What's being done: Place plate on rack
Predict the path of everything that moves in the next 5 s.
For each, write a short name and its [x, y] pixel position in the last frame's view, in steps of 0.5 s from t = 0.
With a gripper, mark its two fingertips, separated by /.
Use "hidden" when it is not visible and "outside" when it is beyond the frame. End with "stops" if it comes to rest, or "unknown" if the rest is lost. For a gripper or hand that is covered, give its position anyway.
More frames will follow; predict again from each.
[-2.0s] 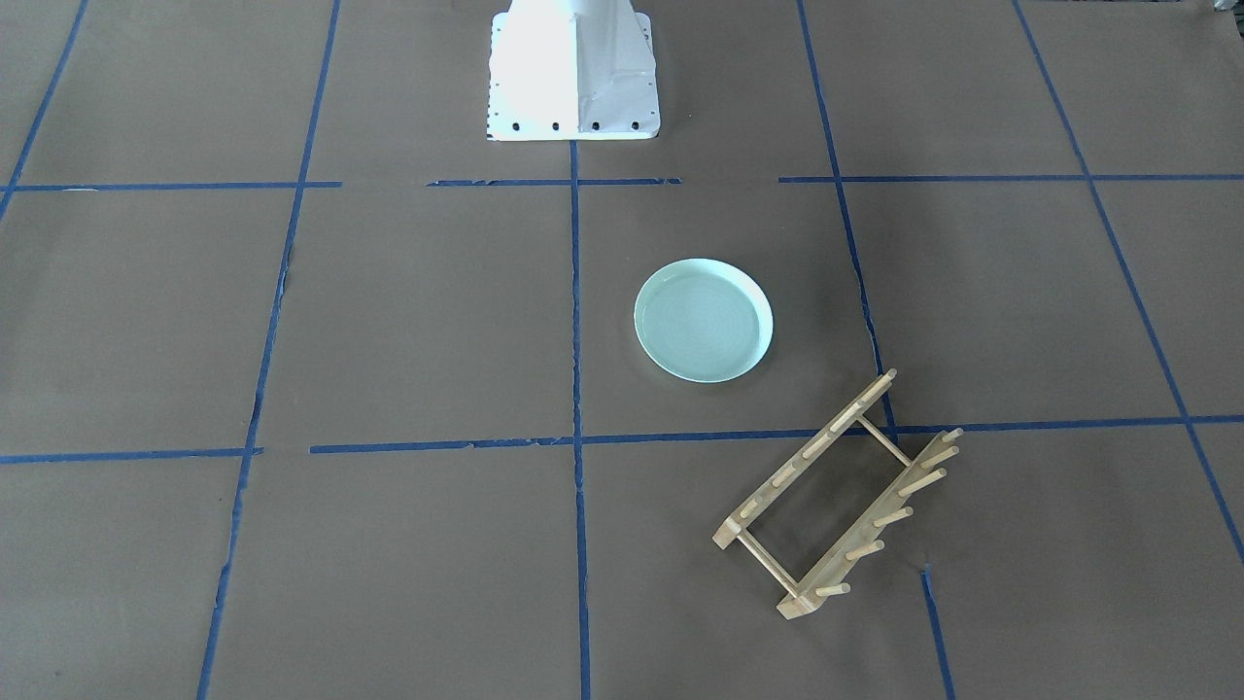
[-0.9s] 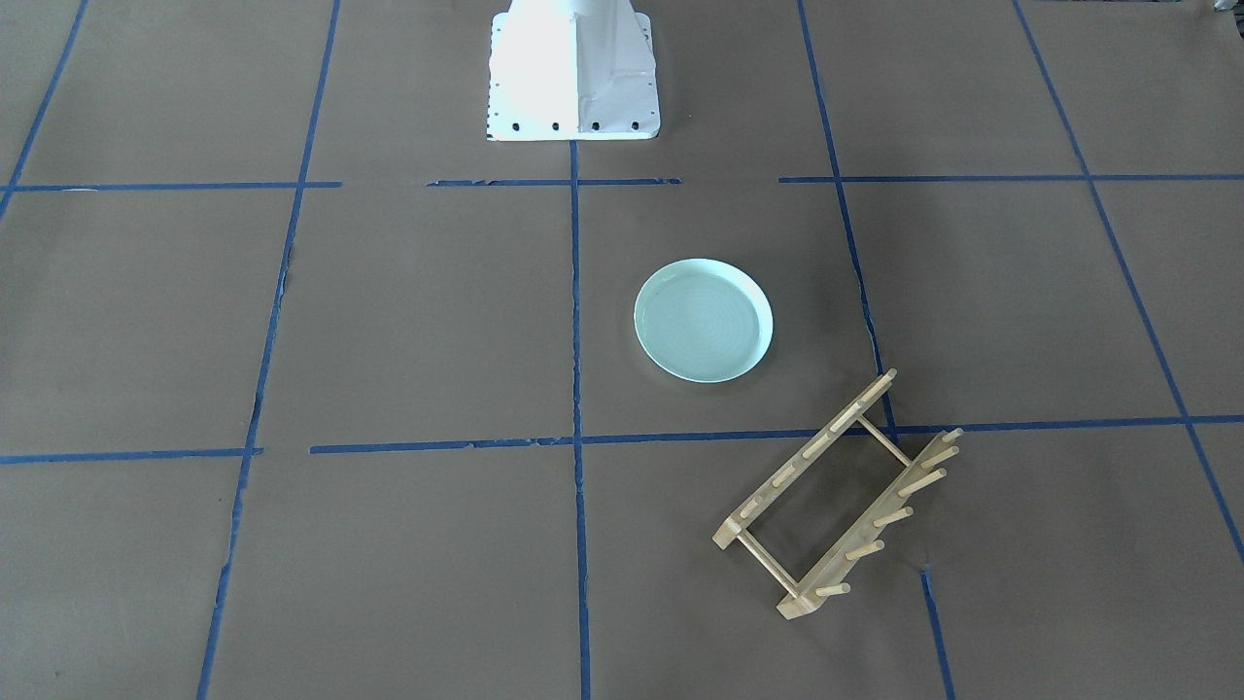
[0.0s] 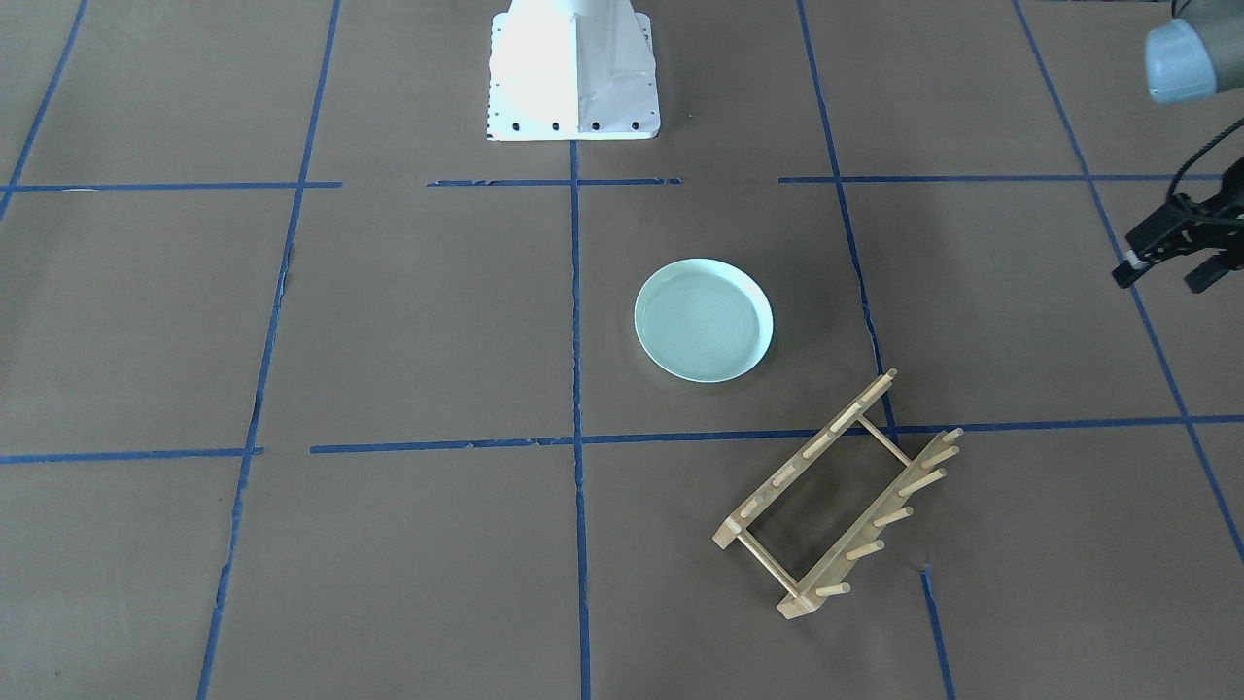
pale green plate: [704, 319] [704, 319] [704, 319] [704, 319] [704, 319] [706, 319] [709, 319] [716, 319] [724, 319] [762, 354] [841, 437]
robot's left gripper: [1188, 289]/[1120, 283] [928, 311]/[859, 318] [759, 318]/[691, 331] [699, 335]/[637, 350] [680, 340]/[629, 353] [663, 341]/[633, 348] [655, 341]/[636, 346] [650, 348]/[646, 349] [663, 333]/[661, 334] [731, 307]/[730, 307] [856, 427]/[856, 427]

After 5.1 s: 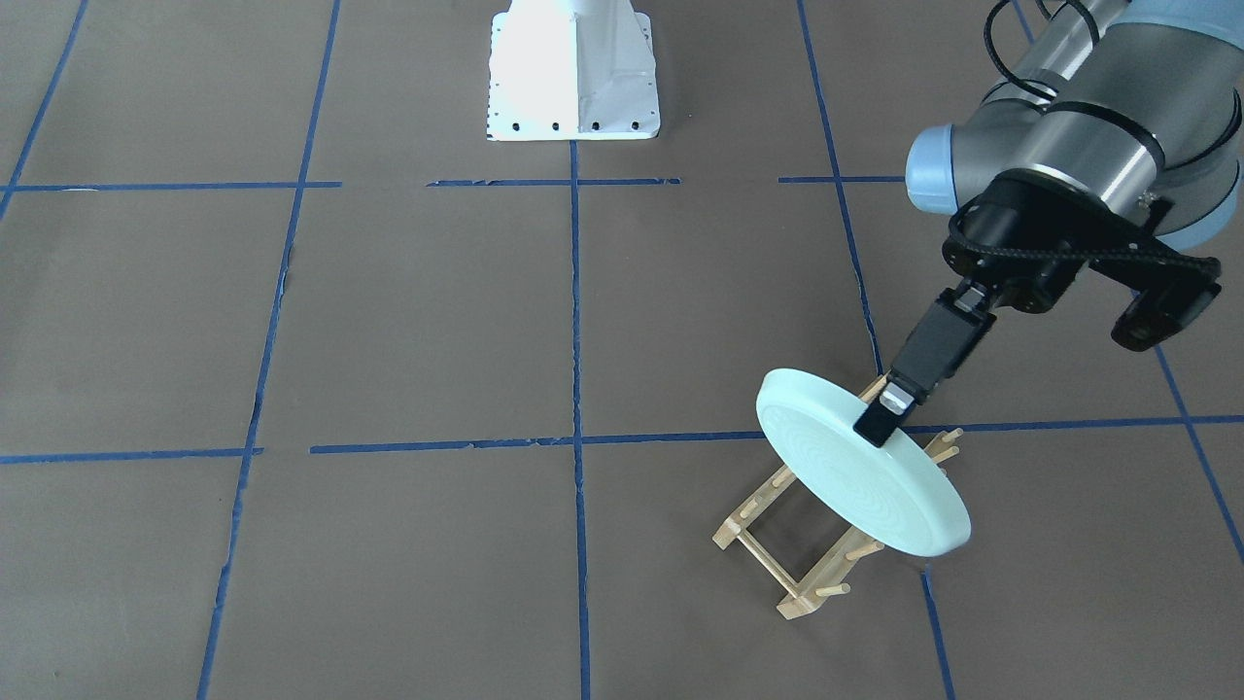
pale green plate: [863, 461] [865, 490] [864, 512] [854, 512] [844, 513] [832, 517] [820, 526] stops
robot's left gripper: [886, 458]/[886, 457] [899, 494]/[899, 494] [875, 489]/[875, 489] [850, 486]/[850, 486] [845, 499]/[845, 499] [836, 498]/[835, 498] [870, 479]/[862, 470] [1035, 433]/[1003, 430] outside/[1193, 371] outside outside

